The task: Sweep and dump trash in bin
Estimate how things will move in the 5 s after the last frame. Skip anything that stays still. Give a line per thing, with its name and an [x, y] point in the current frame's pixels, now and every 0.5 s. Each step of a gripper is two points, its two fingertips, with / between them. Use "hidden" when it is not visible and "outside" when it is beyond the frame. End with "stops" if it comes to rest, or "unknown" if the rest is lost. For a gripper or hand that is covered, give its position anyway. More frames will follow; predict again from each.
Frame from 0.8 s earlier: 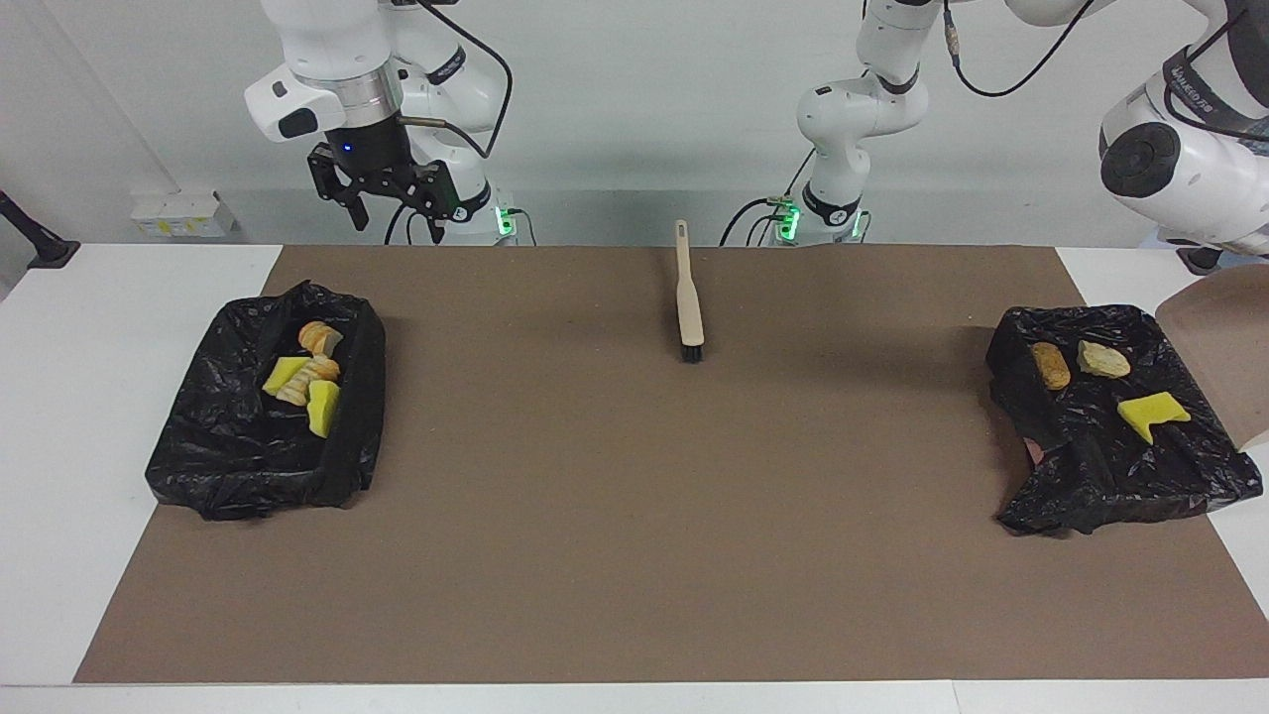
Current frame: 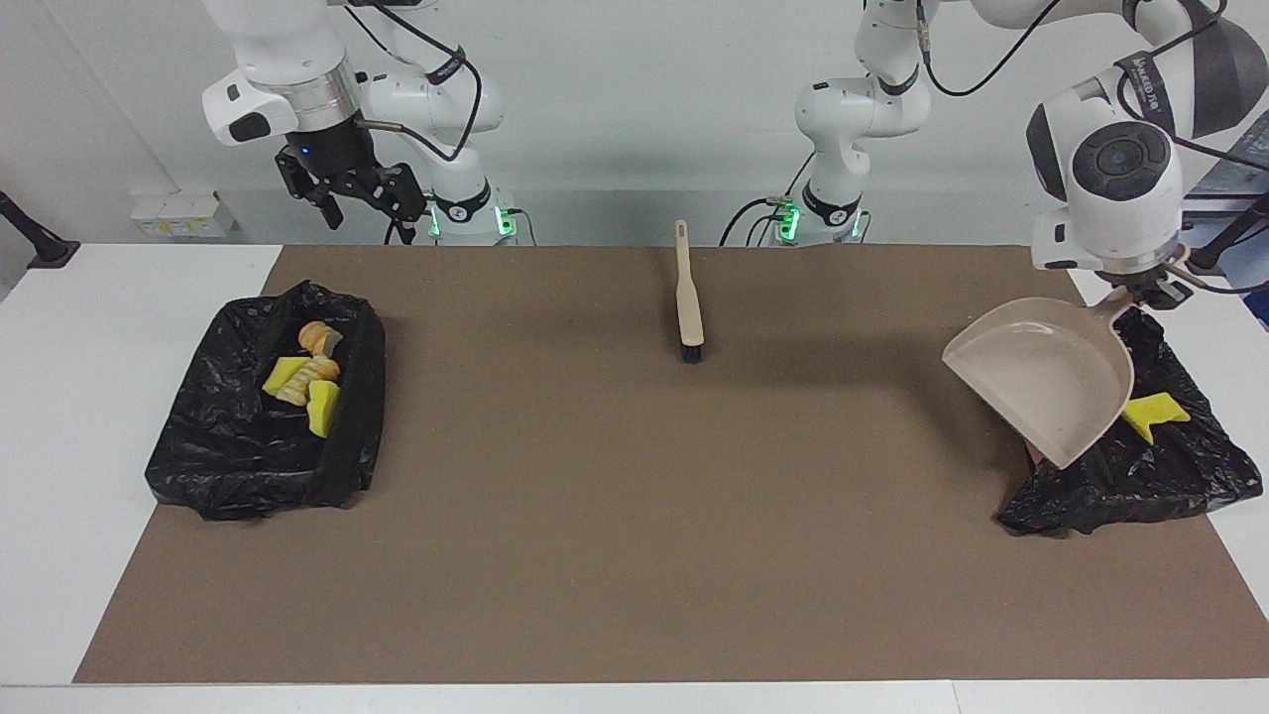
beige dustpan: [1043, 375] [992, 377] [833, 387] [705, 420] [688, 447] stops
robot's left gripper: [1081, 285]/[1103, 297] [915, 278]/[935, 288] [800, 277]/[820, 284] [718, 331]/[737, 335] [685, 368]/[703, 371] [694, 372]/[746, 377] [773, 392]/[827, 393] [883, 383]/[944, 389] [981, 327]/[1049, 329] [999, 268]/[1067, 268] [997, 263]/[1065, 262]

